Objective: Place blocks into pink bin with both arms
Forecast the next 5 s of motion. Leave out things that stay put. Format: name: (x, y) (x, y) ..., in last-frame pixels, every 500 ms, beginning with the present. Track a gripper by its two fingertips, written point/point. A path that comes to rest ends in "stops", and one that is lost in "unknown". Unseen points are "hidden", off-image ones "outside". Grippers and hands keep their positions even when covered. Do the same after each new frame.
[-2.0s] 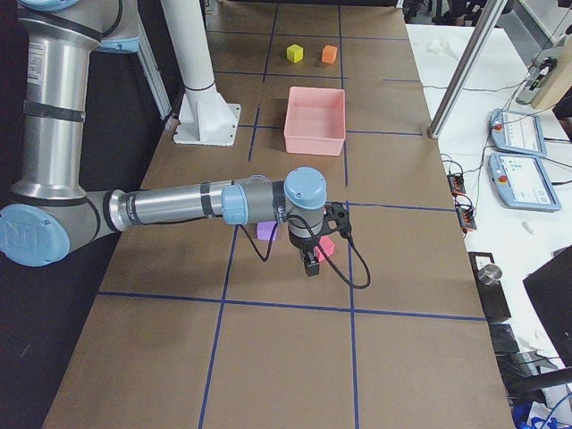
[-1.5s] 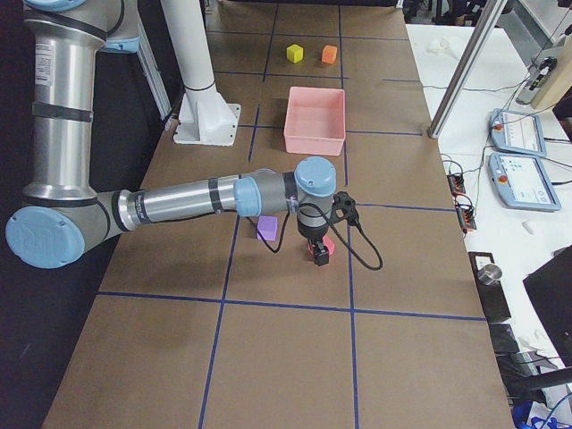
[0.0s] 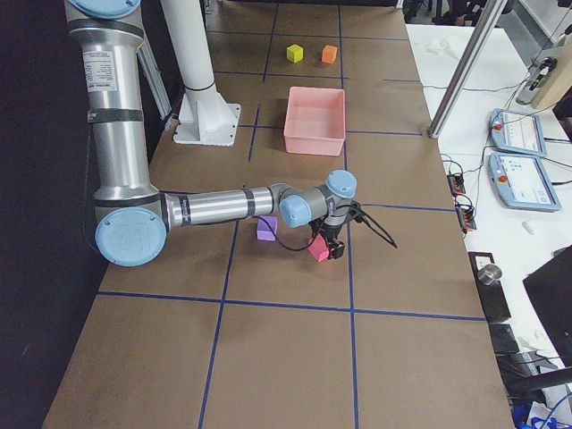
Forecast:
red block: (320, 249) (320, 247) (320, 246) (323, 210) (328, 157) (324, 123) (306, 123) (309, 128) stops
robot's left gripper: outside outside outside outside outside outside outside/(315, 6) (323, 15)/(316, 22) (336, 27)/(330, 34) (334, 40)/(329, 48) (329, 49)/(324, 57)
robot's right gripper: (315, 237)/(330, 257) (315, 237)/(329, 257) (315, 240)/(323, 254) (320, 218)/(327, 232) (334, 155)/(336, 169) (325, 107)/(323, 118) (309, 94)/(305, 106) (315, 94)/(314, 109) (335, 108)/(337, 126) (338, 130)/(344, 149) (336, 136)/(343, 156)

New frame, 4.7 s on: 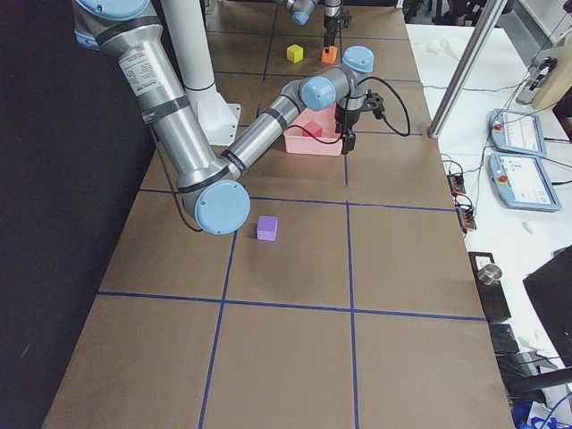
orange block: (329, 55) (329, 56) (332, 53) (337, 49) (325, 59) (311, 74) (310, 86) (310, 99) (309, 107) stops
robot's left gripper: (332, 44)/(327, 51) (328, 52)/(323, 59) (328, 54)/(325, 59) (335, 50)/(333, 55) (324, 54)/(323, 59) (298, 81)/(296, 87) (292, 87)/(290, 99) (295, 85)/(293, 97) stops
robot's right gripper: (338, 133)/(344, 153) (336, 138)/(342, 158) (330, 145)/(337, 165) (323, 167)/(333, 188) (297, 200)/(308, 222) (287, 207)/(291, 231) (281, 204)/(282, 227) (273, 209)/(274, 232) (268, 211)/(269, 233) (265, 216)/(266, 237) (263, 225)/(263, 239)

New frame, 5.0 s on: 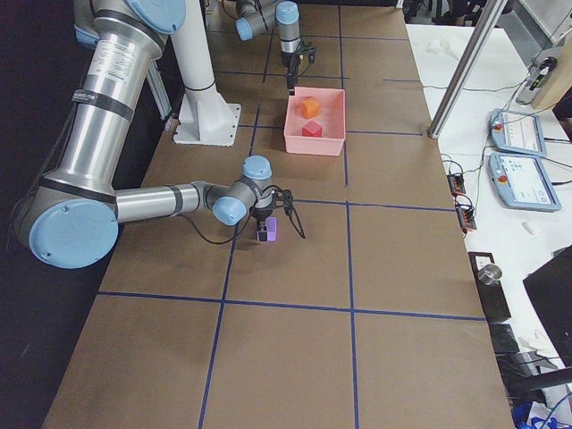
purple block: (266, 229) (277, 205) (288, 181) (293, 163) (295, 148) (298, 132) (299, 127) stops
robot's left gripper: (296, 84)/(293, 95) (299, 78)/(295, 89) (310, 62)/(302, 71) (319, 46)/(311, 55) (316, 40)/(307, 48) (309, 38)/(299, 46) (308, 41)/(298, 48) (306, 42)/(297, 49) (299, 46)/(290, 52) (295, 50)/(286, 55) (293, 53)/(287, 57)
robot's right gripper: (263, 225)/(263, 239) (268, 208)/(270, 221) (285, 173)/(287, 186) (301, 123)/(300, 133) (302, 103)/(298, 112) (298, 96)/(291, 109) (303, 96)/(299, 110) (303, 100)/(300, 115) (303, 104)/(299, 119) stops

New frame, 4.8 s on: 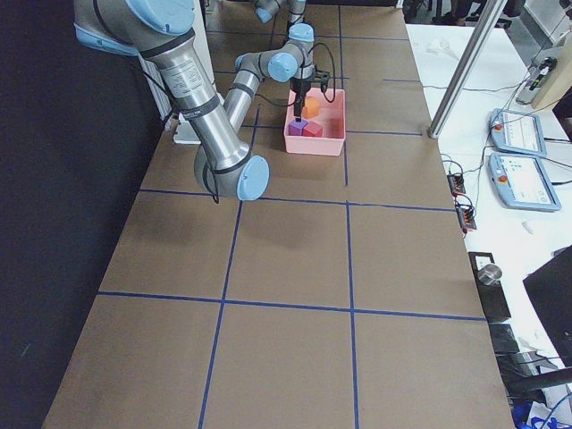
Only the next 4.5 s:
yellow block: hidden hidden hidden (316, 45) hidden hidden hidden hidden (330, 115) (330, 115)
robot's left gripper: (294, 51)/(286, 56) (295, 53)/(290, 56) (309, 47)/(306, 51) (315, 50)/(313, 54) (313, 78)/(312, 85) (314, 81)/(313, 92) (322, 67)/(318, 77) (341, 34)/(333, 43) (340, 1)/(334, 9) outside
robot's right gripper: (302, 107)/(298, 121) (309, 104)/(307, 119) (322, 111)/(323, 127) (331, 130)/(337, 148) (333, 163)/(344, 183) (329, 177)/(342, 199) (320, 199)/(334, 222) (300, 229)/(311, 256) (287, 249)/(293, 279) (288, 248)/(293, 279)

